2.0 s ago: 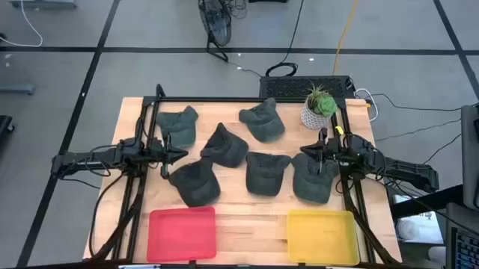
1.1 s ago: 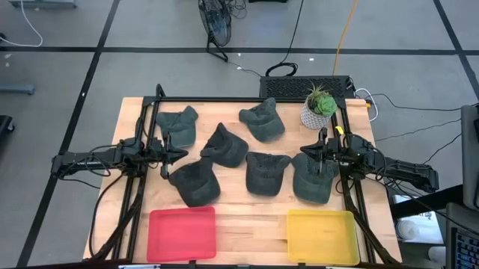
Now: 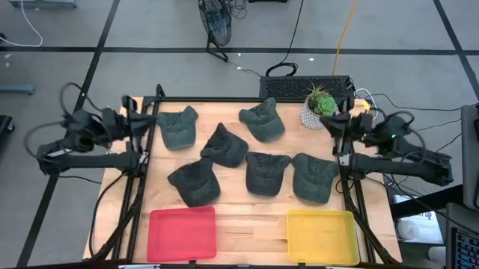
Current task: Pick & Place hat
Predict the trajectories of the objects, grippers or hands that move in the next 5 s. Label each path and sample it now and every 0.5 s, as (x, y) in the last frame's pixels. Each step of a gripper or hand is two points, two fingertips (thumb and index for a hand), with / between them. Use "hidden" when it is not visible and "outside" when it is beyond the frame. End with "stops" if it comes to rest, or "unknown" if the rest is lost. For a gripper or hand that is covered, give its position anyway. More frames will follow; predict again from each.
black baseball cap: (266, 173) (266, 173) (266, 173) (266, 173) (266, 173) (266, 173) (266, 173) (265, 171) (264, 170) (275, 174) (281, 180)
robot's left gripper: (161, 115)/(161, 115) (176, 109)/(176, 109) (198, 134)/(198, 135) (218, 142)/(218, 142) (230, 142)/(229, 143) (213, 135)/(213, 138) stops
robot's right gripper: (318, 116)/(318, 116) (303, 112)/(303, 112) (290, 131)/(290, 130) (276, 155)/(276, 150) (266, 172)/(266, 167) (266, 175)/(267, 169) (267, 177)/(267, 172) (267, 175)/(267, 174) (268, 172)/(268, 172) (279, 174)/(279, 174) (286, 183)/(286, 183)

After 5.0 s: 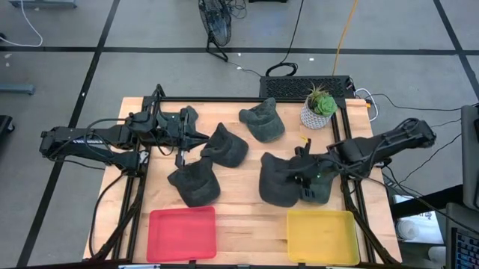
black baseball cap: (281, 180) (303, 198) (311, 211) (318, 223) (323, 234) (320, 238) stops
robot's left gripper: (211, 137)/(211, 140) (211, 136)/(211, 138) (211, 130)/(211, 132) (217, 139)/(217, 141) (220, 151)/(219, 153) (219, 153)/(218, 155) stops
robot's right gripper: (286, 183)/(286, 183) (305, 196)/(305, 196) (318, 217)/(318, 217) (331, 232)/(331, 232) (325, 231)/(326, 231) (321, 237)/(323, 236) (318, 238)/(321, 237) (315, 237)/(321, 234) (311, 236)/(317, 234) (318, 238)/(324, 236) (321, 237)/(326, 236)

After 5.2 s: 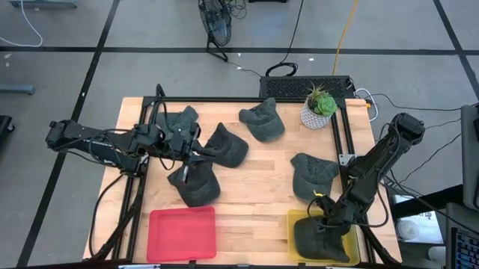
robot's left gripper: (218, 156)/(217, 158) (218, 156)/(217, 158) (218, 156)/(217, 158) (218, 156)/(217, 158) (218, 156)/(217, 158) (218, 156)/(217, 158) (218, 156)/(217, 158) (219, 153)/(219, 155) (227, 154)/(227, 156) (234, 161)/(234, 164) (234, 172)/(234, 174)
robot's right gripper: (321, 235)/(327, 234) (318, 231)/(323, 230) (328, 236)/(329, 236) (336, 235)/(336, 235) (336, 237)/(337, 236) (325, 229)/(327, 228) (298, 189)/(298, 186) (278, 174)/(279, 171) (298, 170)/(299, 167) (321, 176)/(321, 173) (317, 180)/(317, 176)

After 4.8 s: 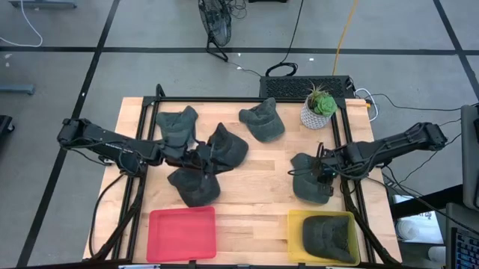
dark green baseball cap: (314, 177) (314, 177) (314, 177) (311, 175) (286, 167) (259, 167) (248, 173) stops
passerby's hand: outside outside outside outside outside outside outside outside outside (233, 49)/(238, 53) (141, 53)/(148, 56)
robot's left gripper: (235, 167)/(235, 169) (233, 175)/(233, 177) (233, 176)/(233, 178) (234, 172)/(234, 174) (232, 178)/(231, 180) (231, 178)/(231, 181) (231, 180)/(231, 182) (232, 181)/(231, 183) (235, 172)/(235, 174) (242, 174)/(242, 176) (251, 170)/(251, 178)
robot's right gripper: (317, 180)/(317, 177) (316, 185)/(317, 179) (319, 184)/(320, 181) (315, 182)/(315, 181) (291, 173)/(291, 173) (264, 174)/(264, 173) (252, 179)/(252, 179) (250, 176)/(249, 171) (269, 161)/(270, 156) (275, 159)/(275, 157) (284, 161)/(284, 158)

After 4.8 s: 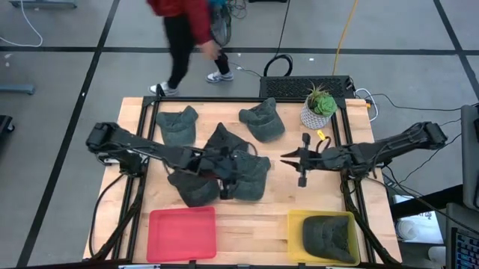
dark green baseball cap: (247, 174) (247, 174) (247, 174) (247, 174) (247, 174) (248, 172) (249, 168) (234, 173) (220, 187) (206, 201) (200, 216)
passerby's hand: (206, 57)/(213, 60) (43, 47)/(50, 51) (38, 45)/(46, 49) outside outside outside outside outside outside outside outside
robot's left gripper: (246, 172)/(246, 176) (251, 169)/(251, 178) (251, 172)/(251, 180) (248, 175)/(248, 181) (249, 176)/(249, 178) (249, 178)/(249, 179) (255, 171)/(255, 171) (240, 175)/(240, 175) (222, 189)/(222, 189) (206, 208)/(206, 209) (200, 218)/(200, 218)
robot's right gripper: (280, 160)/(280, 157) (286, 163)/(286, 160) stops

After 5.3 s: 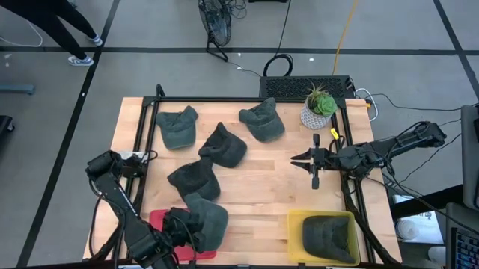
dark green baseball cap: (203, 223) (193, 235) (189, 226) (189, 225) (187, 230) (187, 231) stops
robot's left gripper: (202, 224)/(203, 224) (192, 235)/(192, 235) (190, 224)/(190, 225) (192, 227)/(193, 227) (188, 236)/(188, 236) (190, 236)/(190, 236) (190, 234)/(194, 236) (181, 203)/(185, 206) (184, 196)/(188, 198) (182, 200)/(186, 203) (175, 217)/(179, 220)

